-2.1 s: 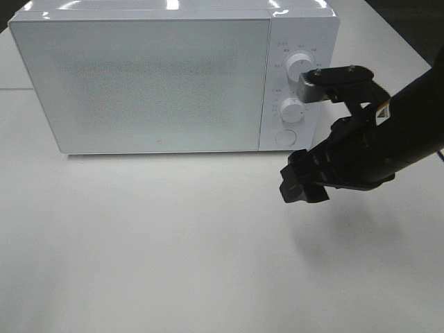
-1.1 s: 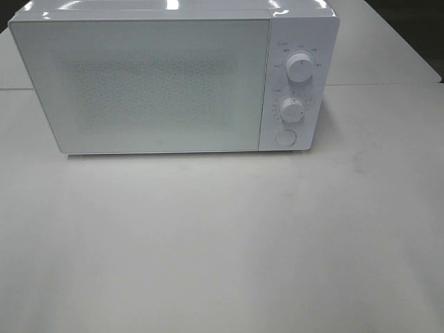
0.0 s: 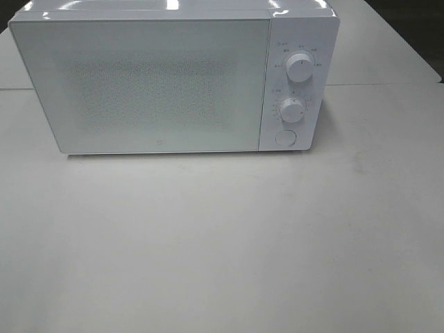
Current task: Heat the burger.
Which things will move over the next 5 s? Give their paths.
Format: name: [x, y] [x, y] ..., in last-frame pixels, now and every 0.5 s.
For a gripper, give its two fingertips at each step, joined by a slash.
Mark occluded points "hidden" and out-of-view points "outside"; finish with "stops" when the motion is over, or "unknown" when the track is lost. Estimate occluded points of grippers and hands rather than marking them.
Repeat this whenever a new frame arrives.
black robot gripper: outside outside outside outside outside [408, 126]/[415, 128] [369, 137]/[377, 132] [319, 157]/[323, 152] [290, 161]/[293, 157] [294, 151]/[297, 147] [305, 157]/[305, 150]

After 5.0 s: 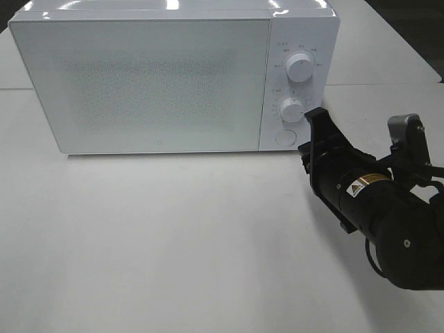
white microwave door: [147, 86] [147, 86] [147, 86] [147, 86] [147, 86] [147, 86] [147, 86] [147, 89] [146, 92] [118, 129] [106, 138]
black robot gripper: [305, 157]/[305, 150] [309, 161]/[309, 154] [302, 156]/[302, 150] [292, 149]/[292, 143] [289, 146]/[289, 141] [287, 145]/[287, 140] [287, 142]/[287, 138] [286, 141]/[286, 137] stops

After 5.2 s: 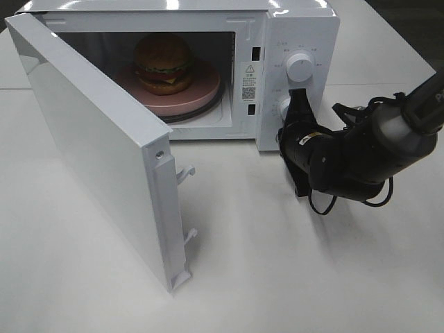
black robot gripper: [284, 140]/[284, 135] [283, 146]/[283, 140] [272, 157]/[272, 153] [262, 180]/[264, 175] [289, 178]/[291, 173] [302, 176]/[303, 161] [286, 180]/[287, 149] [259, 163]/[260, 130] [234, 145]/[232, 114] [216, 138]/[212, 107] [196, 135]/[193, 104]

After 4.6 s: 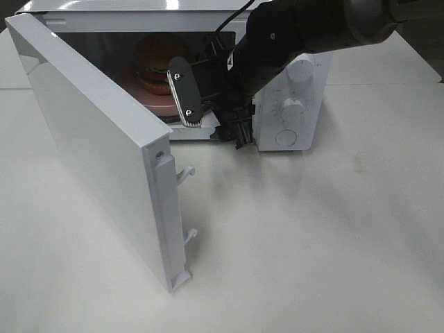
pink plate: [167, 87] [167, 87] [167, 87] [168, 87] [169, 88] [172, 91] [172, 99] [168, 107] [167, 110] [160, 110] [159, 111]
burger: [164, 64] [164, 64] [164, 64] [164, 64] [167, 65] [170, 67] [168, 75] [164, 83] [163, 86] [155, 86] [154, 86]
black robot gripper: [211, 137]/[207, 105] [194, 133]/[190, 104] [185, 128]/[182, 104] [182, 124]/[180, 107] [181, 120]/[180, 112] [185, 121]/[185, 114] [189, 129]/[188, 122] [194, 136]/[193, 129] [197, 140]/[196, 133] [196, 140]/[195, 133] [201, 139]/[200, 132]

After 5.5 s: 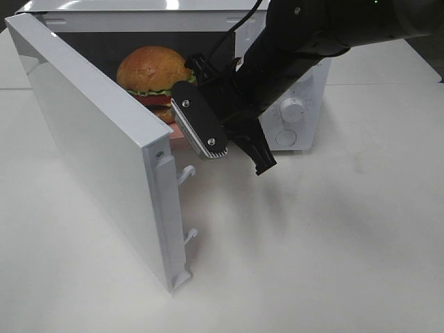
pink plate: [160, 112] [170, 108] [186, 114] [203, 114] [232, 115] [277, 126] [335, 132] [402, 123] [440, 125] hidden hidden
burger: [155, 86] [164, 80] [179, 82] [197, 78] [227, 73] [272, 80] [331, 85] [406, 82] hidden hidden hidden
black robot gripper: [207, 139]/[206, 132] [217, 139]/[216, 131] [231, 152]/[230, 140] [250, 162]/[247, 146] [281, 170]/[275, 153] [324, 187]/[317, 170] [372, 196]/[367, 178] [419, 183]/[416, 167] outside outside outside

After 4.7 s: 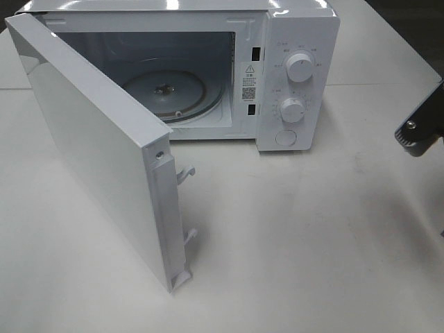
black robot gripper: outside outside [432, 234]/[433, 222] [420, 254]/[423, 241] [412, 264]/[418, 250] [404, 262]/[422, 245] [403, 263]/[425, 244] [409, 273]/[427, 250] outside outside outside

